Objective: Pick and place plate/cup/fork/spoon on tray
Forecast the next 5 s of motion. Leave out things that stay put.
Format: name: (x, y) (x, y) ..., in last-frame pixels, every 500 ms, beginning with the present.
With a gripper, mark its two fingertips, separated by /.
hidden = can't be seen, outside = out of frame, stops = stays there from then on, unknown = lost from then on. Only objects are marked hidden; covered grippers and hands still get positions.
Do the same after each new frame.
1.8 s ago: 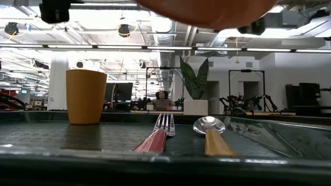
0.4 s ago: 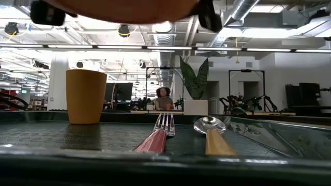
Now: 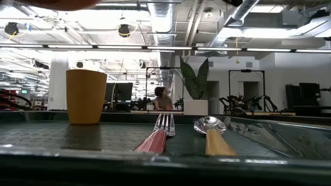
terracotta plate: (54, 0) (0, 78) (3, 112) (8, 116) (13, 119) stops
robot's right gripper: outside outside outside outside outside outside outside outside outside (256, 30)/(254, 38) (253, 65)/(254, 70)

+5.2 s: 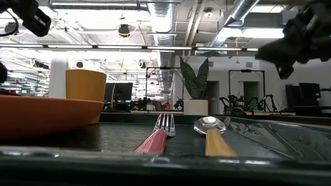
robot's left gripper: outside outside outside (77, 12)/outside (82, 30)/(74, 17) (77, 36)/(66, 21) (79, 38)/(69, 25) stops
robot's right gripper: (257, 52)/(255, 58) (277, 22)/(271, 32) (283, 9)/(276, 20) (297, 7)/(286, 17) (282, 29)/(274, 36) (276, 34)/(270, 40) stops

